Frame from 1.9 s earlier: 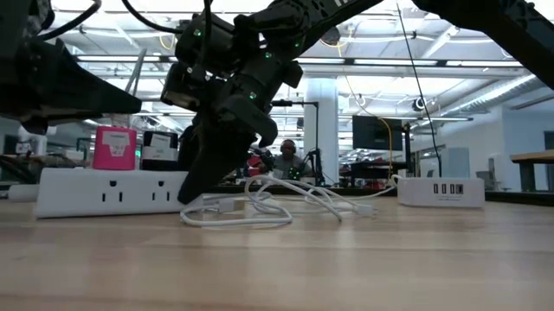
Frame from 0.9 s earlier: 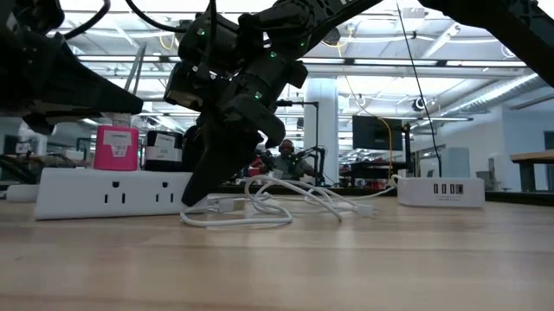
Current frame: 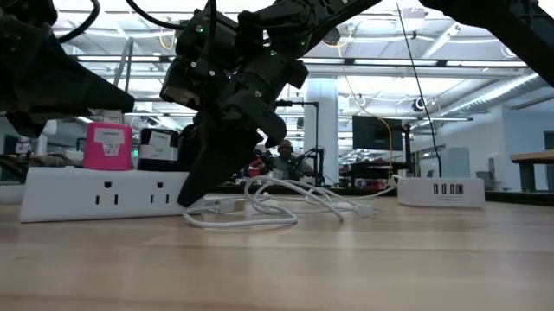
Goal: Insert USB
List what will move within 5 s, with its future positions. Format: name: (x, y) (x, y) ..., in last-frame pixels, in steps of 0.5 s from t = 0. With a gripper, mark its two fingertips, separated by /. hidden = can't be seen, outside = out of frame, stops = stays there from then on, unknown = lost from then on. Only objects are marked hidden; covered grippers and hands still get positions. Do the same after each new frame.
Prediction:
white USB cable with label: (126, 86) (120, 86) (113, 86) (98, 112) (86, 139) (105, 111) (106, 107) (107, 103) (106, 101) (104, 113) (101, 121)
white power strip: (113, 194) (106, 194) (100, 194) (102, 193) (108, 192) (106, 192) (100, 193) (94, 194) (73, 195) (19, 195) (9, 195)
pink charger: (108, 147) (102, 146) (97, 145) (99, 146) (105, 148) (103, 147) (98, 146) (92, 146) (68, 144) (9, 139) hidden
black charger: (158, 149) (153, 149) (148, 149) (149, 149) (152, 150) (152, 149) (148, 149) (145, 149) (124, 147) (55, 141) (33, 140)
robot's left gripper: (119, 123)/(119, 122) (112, 134)/(111, 130) (101, 121)/(97, 108) (100, 94)/(92, 78) (98, 86)/(92, 75) (110, 7)/(109, 6) outside outside outside outside outside
robot's right gripper: (186, 206)/(178, 205) (178, 204)/(171, 203) (176, 204)/(170, 203) (179, 204)/(172, 203) (180, 204)/(174, 203) (180, 204)/(174, 204) (180, 204)/(175, 204) (191, 194)/(185, 198) (182, 82)/(177, 95) (107, 30)/(108, 36) (90, 31)/(90, 31)

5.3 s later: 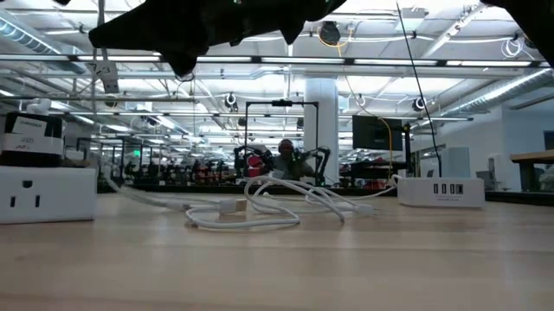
white USB cable with label: (96, 121) (87, 124) (93, 120) (99, 117) (101, 114) (101, 111) (100, 110) (98, 109) (98, 108) stops
white power strip: (9, 195) (9, 195) (9, 195) (9, 195) (10, 195) (11, 194) (11, 194) (11, 194) (16, 194) (24, 194) (33, 194)
pink charger: hidden hidden hidden hidden hidden hidden hidden (0, 140) (0, 140) (1, 140) (11, 140)
black charger: (33, 140) (33, 140) (33, 140) (33, 140) (33, 140) (34, 141) (34, 141) (35, 142) (41, 143) (52, 144) (72, 144)
robot's right gripper: (96, 38)/(96, 38) (111, 52)/(111, 52) (104, 22)/(104, 22) (100, 19)/(100, 19) (54, 23)/(54, 23) (51, 45)/(51, 45) (26, 60)/(26, 60) (29, 57)/(29, 57) (34, 63)/(34, 63) (49, 83)/(49, 83) (79, 66)/(79, 66)

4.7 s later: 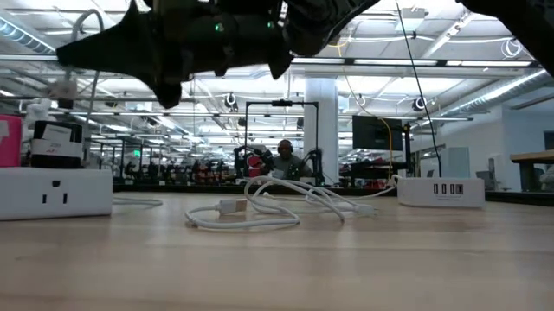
white USB cable with label: (91, 108) (95, 108) (102, 105) (104, 102) (103, 99) (102, 99) (103, 99) (104, 99) (88, 105) (73, 111) (76, 109)
white power strip: (28, 194) (37, 195) (41, 195) stops
pink charger: (2, 141) (18, 139) (24, 138) stops
black charger: (57, 144) (82, 144) (89, 144) (90, 144) stops
robot's right gripper: (64, 54)/(64, 54) (76, 64)/(76, 64) (84, 70)/(84, 70) (93, 64)/(93, 64) (89, 59)/(89, 59) (86, 59)/(86, 59) (83, 69)/(83, 69) (87, 82)/(87, 82) (74, 99)/(74, 99) (81, 22)/(81, 22) (70, 35)/(70, 35)

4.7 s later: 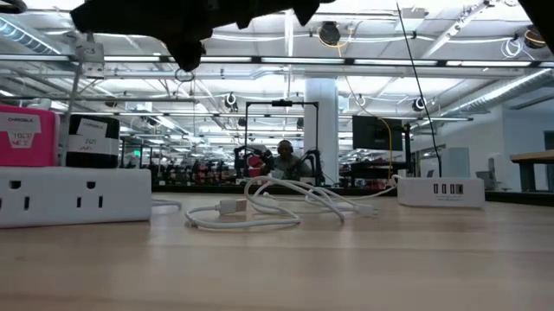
white USB cable with label: (69, 112) (81, 107) (92, 101) (97, 99) (98, 99) (95, 98) (94, 95) (102, 57) (105, 48) (109, 51) (88, 48)
robot's right gripper: (80, 23)/(80, 23) (79, 50)/(79, 50) (85, 64)/(85, 64) (87, 68)/(87, 68) (83, 71)/(83, 71) (102, 101)/(102, 101) (95, 70)/(101, 78) (173, 30)/(172, 58) (154, 89)/(151, 114) (142, 117)/(141, 134) (142, 133)/(140, 149)

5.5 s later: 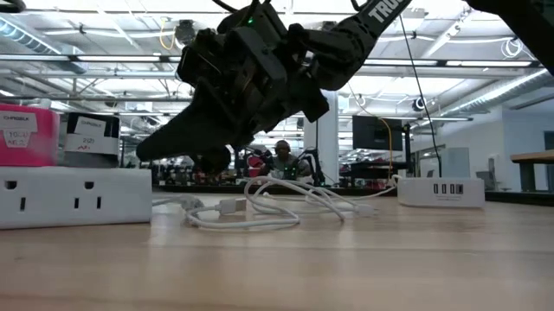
white USB cable with label: (160, 201) (113, 206) (117, 200) (121, 194) (103, 70) (57, 73) (79, 66) (82, 53) (80, 65) (78, 73) (76, 73)
white power strip: (39, 199) (39, 199) (40, 198) (41, 198) (34, 199) (25, 198) stops
pink charger: (21, 136) (21, 136) (22, 136) (22, 136) (14, 135) (4, 134) stops
black charger: (92, 140) (92, 140) (92, 140) (93, 140) (86, 140) (73, 138) stops
coiled white USB cable: (274, 205) (274, 205) (280, 206) (287, 206) (292, 208) stops
robot's right gripper: (142, 149)/(141, 151) (184, 159)/(176, 157) (184, 216)/(173, 208) (209, 192)/(209, 192) (104, 54)/(104, 54) (31, 29)/(31, 29) (93, 50)/(93, 50) (81, 35)/(81, 35) (78, 50)/(78, 50) (78, 66)/(78, 66) (74, 65)/(74, 65)

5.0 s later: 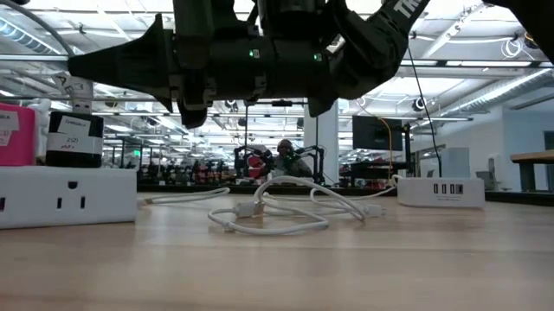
white USB cable with label: (76, 73) (55, 73) (59, 75) (67, 76) (78, 78) stops
robot's right gripper: (74, 65)/(74, 65) (56, 73)/(56, 73) (62, 79)/(62, 79) (81, 86)/(81, 86) (83, 85)/(83, 85) (74, 78)/(74, 78) (78, 82)/(78, 82) (80, 81)/(80, 81) (74, 80)/(74, 80) (81, 85)/(81, 85) (76, 75)/(76, 75)

